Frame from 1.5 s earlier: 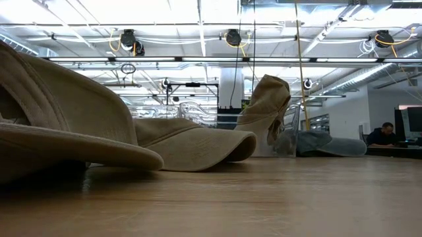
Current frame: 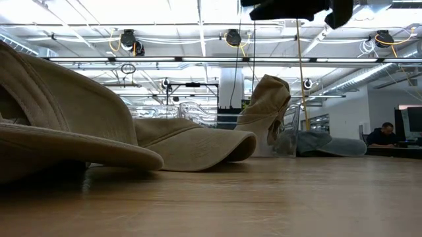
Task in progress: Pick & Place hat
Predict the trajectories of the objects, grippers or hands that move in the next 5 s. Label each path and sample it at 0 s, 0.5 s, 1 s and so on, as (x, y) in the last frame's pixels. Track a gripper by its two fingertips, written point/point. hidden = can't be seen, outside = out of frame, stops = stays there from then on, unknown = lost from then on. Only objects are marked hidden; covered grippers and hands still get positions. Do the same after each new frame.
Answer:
tan baseball cap: (179, 145) (179, 145) (179, 145) (179, 145) (179, 145) (179, 145) (180, 143) (181, 140) (184, 121) (189, 80) (192, 44)
right gripper: (242, 5)/(251, 17) (265, 48)/(280, 65) (288, 91)/(308, 113) (287, 95)/(308, 118) (270, 101)/(288, 122) (249, 108)/(265, 131) (234, 117)/(246, 133) (228, 115)/(236, 126) (234, 85)/(239, 95) (239, 36)/(242, 47) (241, 7)/(244, 18)

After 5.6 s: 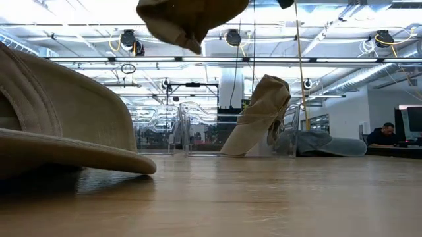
tan baseball cap: (190, 12) (197, 8) (205, 5) hidden hidden hidden hidden hidden hidden hidden hidden

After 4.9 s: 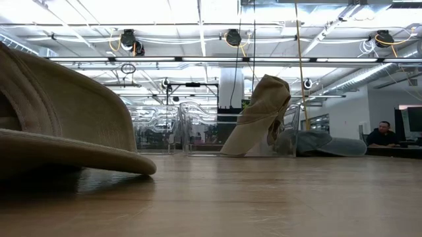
tan baseball cap: hidden hidden hidden (149, 5) (160, 8) (171, 11) (187, 12) (202, 11) (206, 11) stops

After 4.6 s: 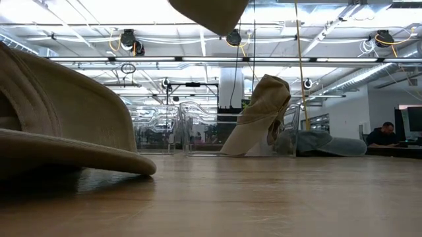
tan baseball cap: (210, 11) (207, 11) (205, 12) (240, 5) (252, 8) (239, 10) (233, 15) (237, 24) (238, 46) (232, 79) (248, 105)
right gripper: outside outside outside outside outside outside outside outside (221, 13)/(227, 15) (217, 45)/(222, 46) (228, 73)/(233, 74)

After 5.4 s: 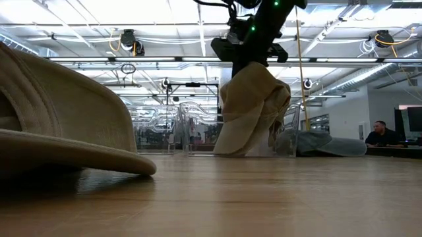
right gripper: (233, 80)/(238, 81) (236, 52)/(251, 55) outside outside outside outside outside outside outside outside outside
left gripper: outside outside outside outside outside outside (99, 53)/(122, 31) (89, 68)/(111, 44) (73, 75)/(93, 46) (71, 97)/(82, 94) (67, 98)/(69, 100)

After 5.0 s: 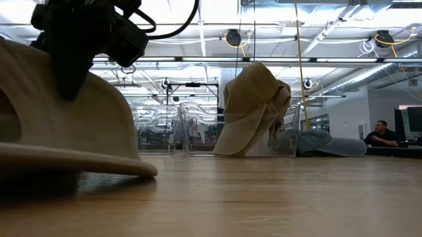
tan baseball cap: (61, 120) (98, 41) (107, 16) (116, 15) (123, 19) (141, 14) (166, 12) (171, 8) (175, 4) (179, 1) (190, 3)

